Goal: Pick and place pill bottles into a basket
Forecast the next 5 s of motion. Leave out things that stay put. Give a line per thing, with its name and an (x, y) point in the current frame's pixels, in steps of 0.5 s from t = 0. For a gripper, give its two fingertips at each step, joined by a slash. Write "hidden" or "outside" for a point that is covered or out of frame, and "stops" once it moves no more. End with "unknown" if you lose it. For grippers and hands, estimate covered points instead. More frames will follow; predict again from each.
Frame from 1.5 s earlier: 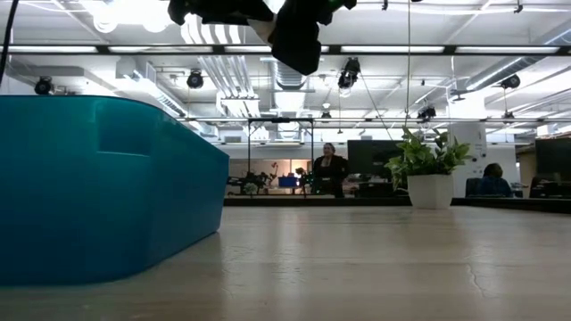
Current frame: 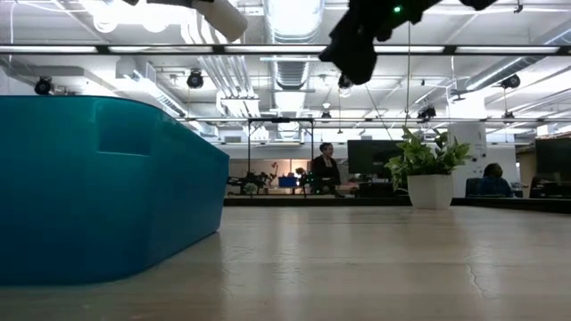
white pill bottle: (219, 13) (169, 24) (119, 35) (83, 77) (70, 121) hidden hidden hidden hidden hidden hidden
robot's left gripper: (206, 3)/outside (189, 21)/(185, 7) (125, 16)/outside (107, 76)/(83, 50) (72, 113)/(43, 94) (80, 130)/(54, 117) (91, 134)/(68, 122) (95, 136)/(62, 119) (128, 90)/(103, 72) (163, 98)/(146, 98) (165, 133)/(145, 135)
robot's right gripper: (319, 58)/(328, 39) (332, 44)/(343, 30) stops

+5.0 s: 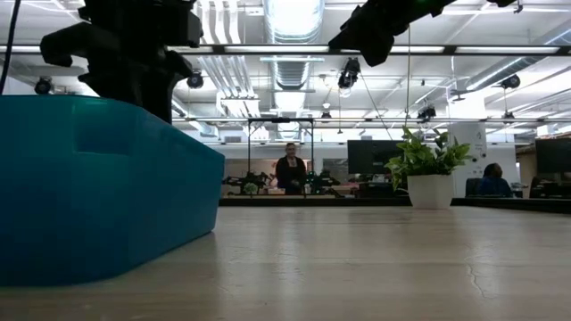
white pill bottle: hidden hidden hidden hidden hidden (166, 132) (161, 110) (128, 88) (90, 82) (62, 95) (29, 105)
robot's left gripper: (165, 133)/(145, 135) (174, 146)/(157, 146) (173, 161)/(156, 161) (175, 173)/(159, 173) (170, 170)/(159, 171) (178, 139)/(166, 137) (181, 95)/(164, 88) (149, 65)/(123, 52) (121, 56)/(80, 36) (104, 65)/(52, 43) (70, 69)/(3, 44)

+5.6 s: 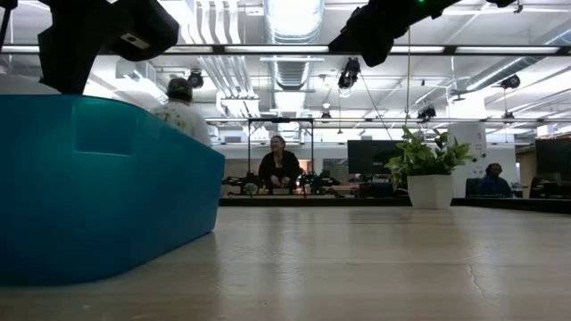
white pill bottle: hidden hidden hidden hidden hidden hidden hidden (225, 200) (257, 200) (285, 200) (309, 200)
robot's left gripper: (51, 116)/outside (69, 123)/outside (87, 98)/outside (176, 37)/(139, 30) (181, 99)/(169, 104) (183, 140)/(178, 140) (188, 180)/(184, 180) (186, 187)/(182, 188) (225, 139)/(224, 132) (238, 23)/(229, 6) outside
robot's right gripper: (329, 48)/(340, 36) (330, 50)/(340, 37) (330, 50)/(340, 37) (330, 50)/(340, 38) (330, 50)/(340, 38) (327, 50)/(337, 38) (327, 52)/(337, 41) (327, 53)/(337, 41) (314, 68)/(325, 66) (309, 78)/(318, 89) (310, 144)/(320, 153)

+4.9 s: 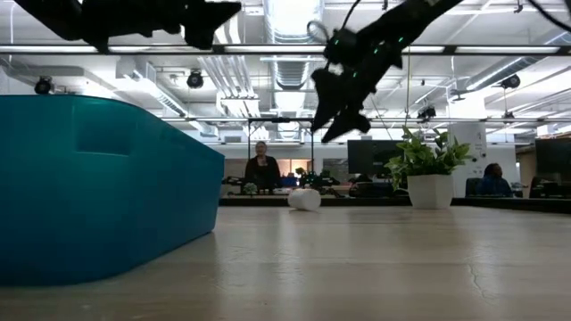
white pill bottle: (304, 200) (327, 199) (348, 199) (351, 194) (335, 184) (307, 150) (279, 117) (252, 83) (252, 83) (252, 83) (236, 86)
robot's left gripper: (237, 4)/outside (204, 17)/outside (170, 42)/(148, 27) (164, 41)/(143, 26) (166, 45)/(146, 31) (170, 67)/(153, 56) (194, 67)/(181, 55) (232, 72)/(223, 61) (249, 81)/(243, 72) (251, 76)/(247, 71) (246, 83)/(240, 80)
robot's right gripper: (311, 129)/(320, 139) (326, 184)/(337, 186) (337, 190)/(348, 191) (357, 207)/(366, 208) (336, 194)/(341, 194) (284, 141)/(284, 146) (256, 97)/(254, 103) (255, 95)/(253, 100) (255, 95)/(253, 100) stops

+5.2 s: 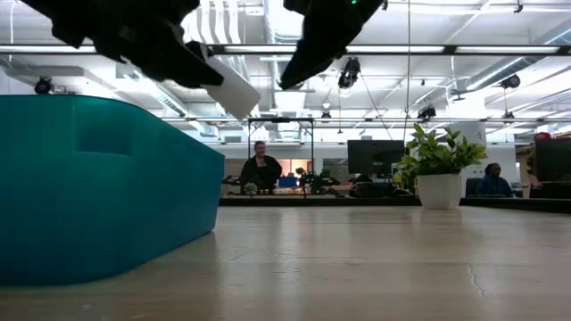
white pill bottle: (229, 87) (193, 45) (168, 30) (130, 29) (97, 15) (92, 44) (81, 82) (82, 120) (93, 148) (100, 165) hidden
robot's left gripper: (232, 84)/(224, 80) (202, 45)/(182, 37) (179, 26)/(147, 12) (150, 24)/(105, 5) (115, 1)/outside (124, 38)/(53, 7) (116, 78)/(37, 52) (115, 112)/(35, 93) (128, 147)/(52, 135) (148, 161)/(54, 151) (165, 135)/(60, 113)
robot's right gripper: (279, 83)/(278, 90) (320, 56)/(319, 62) outside outside (416, 3)/(402, 20) (424, 2)/(409, 20) stops

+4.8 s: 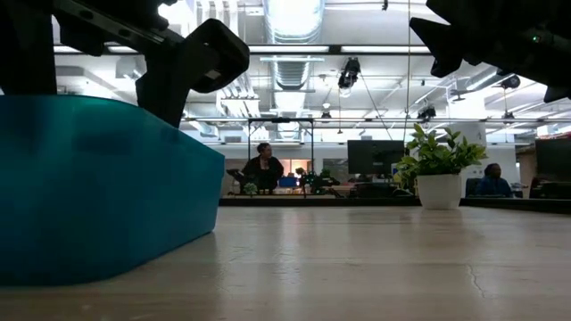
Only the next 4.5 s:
robot's left gripper: (156, 159)/(49, 146) (194, 46)/(109, 7) outside outside outside outside outside outside (125, 38)/(112, 32) (124, 34)/(112, 29)
robot's right gripper: (423, 4)/(408, 22) outside/(414, 9) outside (465, 9)/(465, 9) (460, 17)/(460, 17) (460, 16)/(460, 16) (458, 17)/(458, 17) (458, 18)/(458, 18) (450, 53)/(450, 53) (449, 48)/(449, 48)

